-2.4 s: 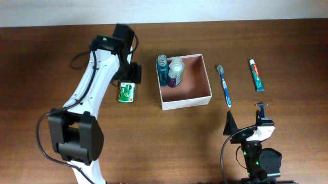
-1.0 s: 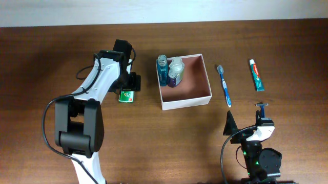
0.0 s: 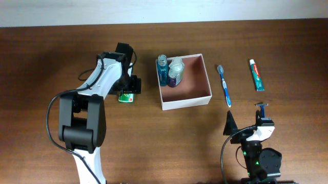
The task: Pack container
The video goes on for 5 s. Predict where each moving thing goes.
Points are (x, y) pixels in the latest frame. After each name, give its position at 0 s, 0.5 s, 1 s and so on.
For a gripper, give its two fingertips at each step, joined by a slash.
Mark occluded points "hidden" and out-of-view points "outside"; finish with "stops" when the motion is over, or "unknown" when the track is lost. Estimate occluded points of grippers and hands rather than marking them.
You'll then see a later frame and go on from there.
green soap box: (127, 93) (127, 93) (127, 93) (126, 80) (124, 60) hidden (194, 72) (193, 77) (191, 82) (188, 88) (183, 93)
robot's left gripper: (118, 93)/(137, 93) (118, 94)/(137, 93) (123, 96)/(134, 95) (122, 87)/(131, 87) (115, 46)/(127, 45) (160, 43)/(173, 47) (190, 59)/(200, 68) (190, 70)/(199, 78) (187, 79)/(195, 87) (184, 80)/(194, 90) (185, 80)/(196, 90)

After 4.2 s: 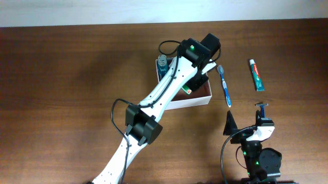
green soap box: (190, 85) (186, 90) (183, 93) stops
robot's left gripper: (187, 80)/(195, 87) (184, 80)/(195, 90) (194, 76)/(204, 87) (172, 42)/(199, 58) (96, 30)/(126, 29) (88, 54)/(115, 51) stops
robot's right gripper: (229, 112)/(254, 111) (229, 112)/(254, 111) (229, 112)/(254, 111) (229, 112)/(254, 111) (229, 112)/(254, 111) (225, 113)/(248, 111) (233, 108)/(258, 104) (237, 81)/(266, 83) (223, 84)/(248, 81) (218, 84)/(241, 80) (218, 91)/(238, 87)

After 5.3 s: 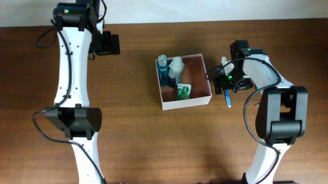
blue toothbrush: (224, 86) (224, 86) (224, 86) (224, 86) (224, 86) (226, 86) (228, 82) (217, 66) (211, 65) (201, 73) (189, 83)
robot's right gripper: (217, 92)/(237, 89) (217, 92)/(235, 89) (216, 92)/(234, 89) (218, 91)/(232, 89) (222, 91)/(229, 90) (226, 91)/(226, 90) (228, 91)/(228, 91) (222, 67)/(222, 67) (205, 69)/(206, 70) (197, 73)/(197, 73) (194, 71)/(200, 74)

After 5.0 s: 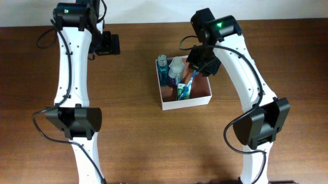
teal toothpaste tube: hidden (257, 76) (257, 76) (257, 76) (257, 76) (256, 74) (254, 70) (237, 44) (209, 48) (194, 58) (199, 68)
robot's right gripper: (194, 71)/(200, 74) (221, 63)/(243, 72) (261, 60)/(287, 65) (253, 66)/(274, 67) (247, 73)/(266, 72) (250, 75)/(262, 74) (250, 66)/(250, 66) (231, 42)/(231, 42) (206, 42)/(206, 42) (197, 47)/(197, 47) (202, 64)/(203, 64)

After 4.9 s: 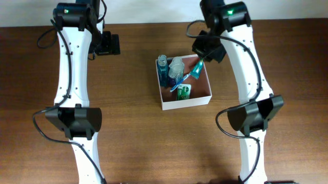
teal toothpaste tube: (199, 66) (198, 74) (196, 82) (195, 87) stops
robot's right gripper: (202, 59)/(203, 59) (197, 70)/(200, 72) (210, 67)/(215, 70) (251, 65)/(269, 72) (258, 102)/(287, 109) (260, 99)/(286, 101) (250, 107)/(275, 106) (259, 110)/(284, 111) (253, 118)/(277, 118) (248, 119)/(271, 119) (246, 118)/(269, 119)

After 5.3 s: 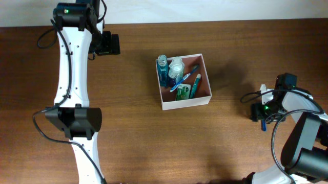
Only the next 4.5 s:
blue razor: (263, 116) (262, 116) (258, 92) (224, 77) (190, 82) stops
robot's right gripper: (250, 118)/(268, 119) (260, 118)/(260, 118) (258, 95)/(258, 95) (215, 71)/(215, 71) (191, 66)/(202, 73) (198, 69)/(218, 82) (227, 91)/(255, 103) (218, 115)/(249, 122) (224, 108)/(254, 117) (254, 107)/(280, 120)

